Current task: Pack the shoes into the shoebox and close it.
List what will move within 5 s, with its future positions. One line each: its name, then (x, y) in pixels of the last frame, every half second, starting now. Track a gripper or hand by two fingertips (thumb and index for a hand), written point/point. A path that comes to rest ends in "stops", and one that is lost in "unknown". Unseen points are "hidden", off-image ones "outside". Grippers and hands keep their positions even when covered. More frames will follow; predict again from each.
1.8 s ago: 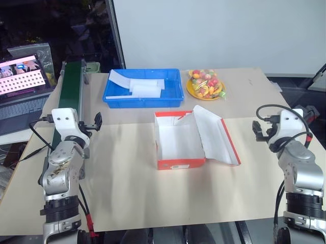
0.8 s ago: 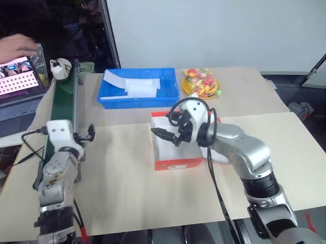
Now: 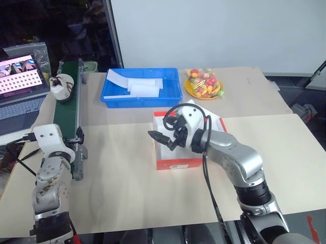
white sneaker with brown laces: (62, 87) (60, 104) (57, 120) (56, 131) (138, 86) (153, 101) (151, 96) (150, 90) (188, 78) (206, 94) (194, 133)
red shoebox with hinged lid: (191, 139) (191, 139) (191, 139) (191, 139) (191, 139) (184, 138) (184, 138) (184, 138) (183, 138) (185, 138) (192, 138)
left gripper: (46, 128)/(80, 127) (39, 135)/(71, 135) (37, 138)/(69, 137) (42, 135)/(65, 134) (122, 96)/(141, 103) (137, 105)/(155, 115) (134, 101)/(154, 111) (129, 99)/(154, 111) (131, 115)/(151, 133) (137, 126)/(150, 148) (142, 127)/(152, 151)
right gripper: (148, 132)/(163, 118) (151, 129)/(166, 117) (151, 128)/(166, 116) (151, 129)/(166, 116) (162, 83)/(168, 84) (157, 87)/(160, 106) (153, 90)/(156, 100) (151, 88)/(154, 93) (189, 76)/(191, 81) (207, 91)/(208, 93) (193, 128)/(194, 125)

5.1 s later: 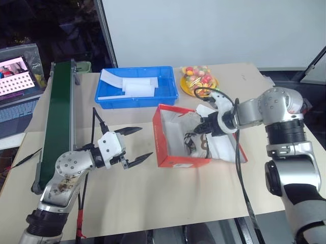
white sneaker with brown laces: (196, 136) (197, 138) (190, 145) (185, 148) stops
white sneaker with brown laces: hidden hidden (21, 36) (42, 51) (64, 69) (65, 80) (62, 94) (57, 110) (56, 118) (55, 127) (93, 114)
red shoebox with hinged lid: (193, 137) (195, 138) (191, 143) (187, 145) stops
left gripper: (143, 128)/(153, 152) (144, 127)/(155, 151) (145, 125)/(157, 149) (106, 121)/(128, 132) (58, 119)/(91, 119) (41, 124)/(73, 123) (45, 123)/(78, 123) (45, 124)/(77, 123) (45, 127)/(72, 126) (44, 130)/(67, 130) (82, 117)/(102, 120)
right gripper: (194, 132)/(195, 129) (188, 136)/(189, 133) (180, 117)/(182, 113) (168, 119)/(177, 111) (157, 133)/(174, 123) (154, 131)/(171, 123) (153, 132)/(170, 124) (152, 133)/(170, 126) (153, 133)/(170, 125) (154, 133)/(171, 125) (162, 113)/(174, 115)
human hand: outside outside (12, 30)/(19, 24) (32, 43)/(38, 36) (45, 47)/(52, 44) outside outside outside outside outside outside

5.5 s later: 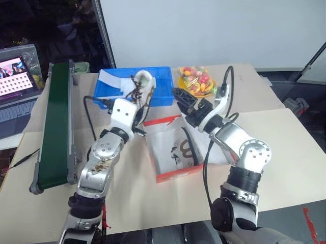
white sneaker with brown laces: (141, 97) (151, 101) (154, 105) (157, 108) (161, 111) (162, 111) (165, 102) (192, 100) (192, 130) (181, 144) (172, 146)
left gripper: (129, 102)/(146, 107) (140, 105)/(155, 112) (141, 107)/(156, 114) (145, 109)/(159, 117) (150, 112)/(163, 120) (151, 112)/(164, 119) (153, 103)/(165, 114) (144, 114)/(154, 126) (144, 137)/(149, 153) (149, 145)/(153, 161) (149, 146)/(153, 162)
right gripper: (172, 89)/(177, 103) (156, 91)/(164, 105) (151, 97)/(156, 105) (154, 95)/(158, 101) (159, 91)/(163, 98) (164, 93)/(166, 97) (174, 83)/(176, 87) (198, 80)/(199, 84) (186, 111)/(187, 109) (169, 126)/(169, 123) (159, 131)/(160, 127)

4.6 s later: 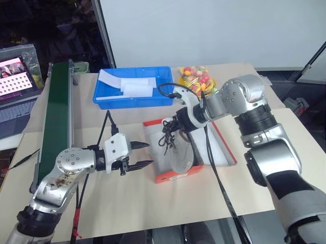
white sneaker with brown laces: (182, 148) (184, 148) (184, 148) (184, 148) (188, 149) (186, 148) (189, 148) (191, 147) (190, 147) hidden hidden
white sneaker with brown laces: (178, 145) (170, 146) (167, 150) (164, 151) (168, 151) (167, 151) (169, 151) (171, 151) (170, 151) hidden hidden
red shoebox with hinged lid: (184, 145) (185, 145) (185, 145) (184, 145) (188, 145) (187, 145) (191, 144) (192, 141) (181, 140) (177, 147) (179, 147)
left gripper: (150, 145)/(154, 161) (149, 146)/(152, 162) (148, 145)/(152, 161) (148, 141)/(152, 159) (154, 136)/(160, 152) (160, 134)/(166, 150) (162, 131)/(167, 147) (162, 128)/(167, 144) (158, 127)/(163, 143) (143, 124)/(150, 138) (133, 132)/(142, 145)
right gripper: (166, 128)/(166, 125) (157, 131)/(158, 128) (156, 130)/(157, 126) (149, 111)/(151, 107) (196, 116)/(200, 113) (220, 165)/(225, 164) (225, 171)/(230, 170) (224, 152)/(229, 150) (203, 131)/(207, 132) (181, 144)/(185, 142) (176, 149)/(180, 147)

